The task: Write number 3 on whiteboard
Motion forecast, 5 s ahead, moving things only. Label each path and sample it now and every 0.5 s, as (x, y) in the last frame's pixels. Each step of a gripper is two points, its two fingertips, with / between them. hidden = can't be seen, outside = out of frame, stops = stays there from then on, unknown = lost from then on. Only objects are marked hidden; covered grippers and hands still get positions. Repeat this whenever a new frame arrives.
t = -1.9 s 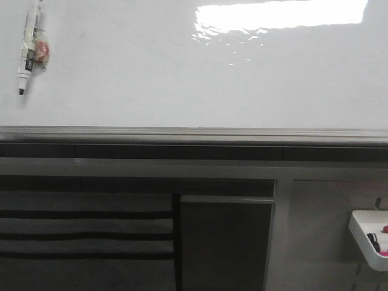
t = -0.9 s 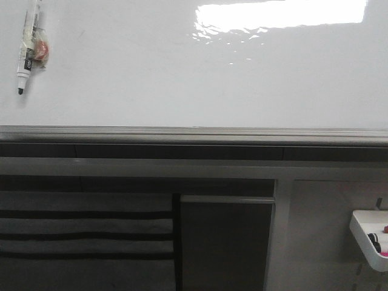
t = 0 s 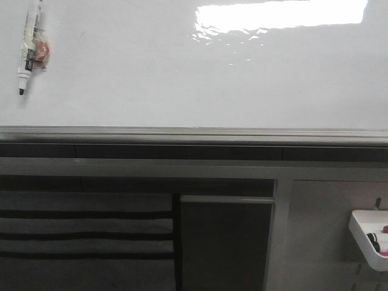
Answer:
white marker with taped red magnet: (33, 42) (33, 42) (33, 42) (33, 42) (33, 42) (33, 42) (33, 42) (40, 45) (61, 49) (124, 38) (126, 38)
left gripper: outside outside outside outside outside (52, 74)/(10, 70) (43, 74)/(16, 71) (32, 83)/(18, 71) (34, 96)/(26, 71) (85, 102)/(74, 65) (86, 104)/(76, 67)

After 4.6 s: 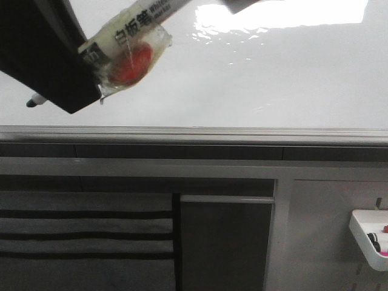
white marker with taped red magnet: (127, 38) (126, 38) (126, 39) (127, 39) hidden (376, 16) (330, 5) (257, 19) (252, 51) (249, 78) (236, 58)
right gripper: (230, 8)/(221, 0) (133, 47)/(142, 21) (138, 43)/(143, 18) (142, 40)/(144, 15) outside outside outside (274, 13)/(265, 8) (260, 48)/(253, 39) (258, 76)/(249, 67) (251, 53)/(242, 41)

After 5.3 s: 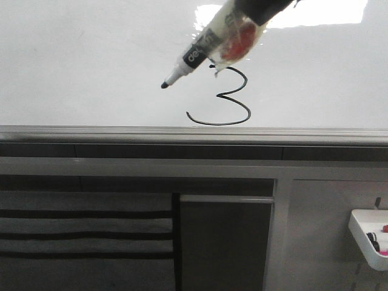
white marker with taped red magnet: (231, 24) (231, 16) (231, 15) (213, 14) (154, 24) (50, 53) (53, 58) stops
left gripper: outside (162, 77)/(150, 37) (209, 86)/(192, 50) (192, 78)/(177, 47) (140, 79)/(125, 57) (53, 93)/(35, 90) (52, 80)/(27, 78) (30, 29)/(0, 23) outside outside outside
right gripper: (252, 16)/(241, 2) (257, 10)/(245, 0) (257, 9)/(245, 0) (275, 6)/(263, 0) (292, 3)/(282, 0) outside outside outside outside outside outside

